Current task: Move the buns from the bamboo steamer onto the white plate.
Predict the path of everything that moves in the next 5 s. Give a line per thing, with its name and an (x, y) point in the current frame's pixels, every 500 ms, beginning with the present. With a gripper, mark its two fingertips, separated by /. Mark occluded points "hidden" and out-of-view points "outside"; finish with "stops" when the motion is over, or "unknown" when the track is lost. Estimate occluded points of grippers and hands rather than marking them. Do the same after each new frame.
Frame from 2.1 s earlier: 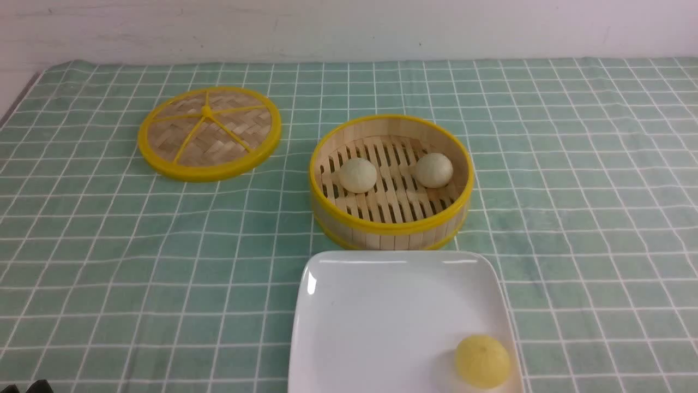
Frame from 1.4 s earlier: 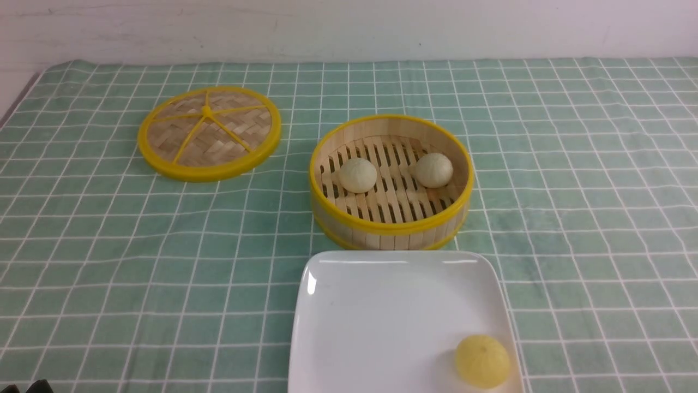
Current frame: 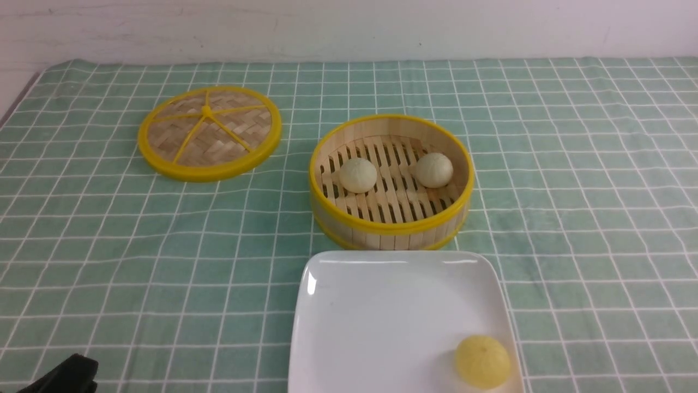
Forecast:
pale round bun: (434, 170) (434, 170) (434, 170) (434, 172) (433, 173) (445, 238) (441, 309) (435, 329) (432, 337) stops
robot's left gripper: (83, 384)/(85, 366) (80, 385)/(80, 385) outside outside outside outside outside (114, 389)/(124, 384) (179, 242)/(179, 242) (314, 151)/(326, 151) (343, 172)/(366, 175)
robot's right gripper: outside outside (546, 240)/(549, 240) (438, 164)/(458, 156) (430, 174)/(433, 172) (463, 152)/(465, 152) (440, 318)/(448, 313) (497, 253)/(525, 231) (689, 341)/(689, 341) outside outside

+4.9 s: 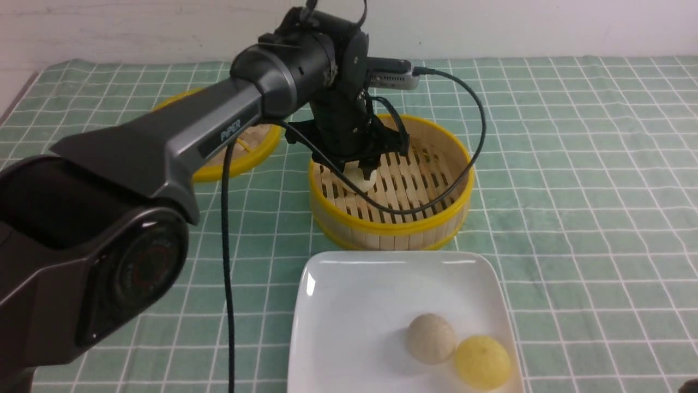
pale round bun: (358, 175) (342, 144) (326, 183) (336, 314) (339, 318) (342, 322) stops
robot's left gripper: (344, 170)/(369, 173) (349, 169)/(351, 170) (323, 170)/(326, 171) (332, 303)/(345, 304) (329, 301)/(361, 302) (329, 299)/(362, 300) (325, 311)/(355, 313) (339, 311)/(340, 311) (326, 302)/(326, 302) (271, 202)/(271, 202) (20, 189)/(20, 189)
robot's right gripper: outside outside outside (681, 391)/(686, 387) outside outside outside outside outside outside outside

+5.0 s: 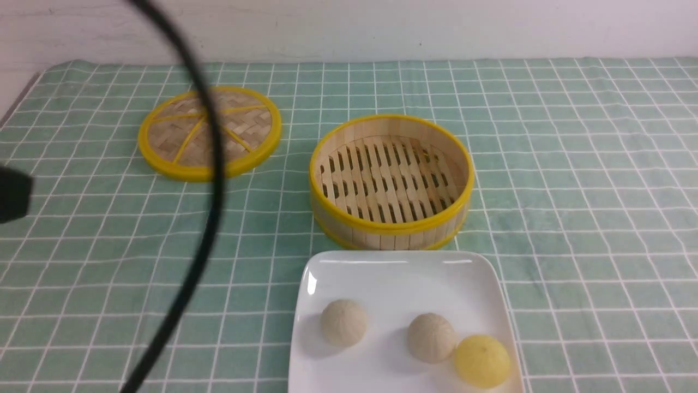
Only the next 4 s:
robot's left gripper: (20, 189)/(20, 189) (65, 260)/(66, 260) (118, 312)/(120, 313) (47, 354)/(51, 353) outside stops

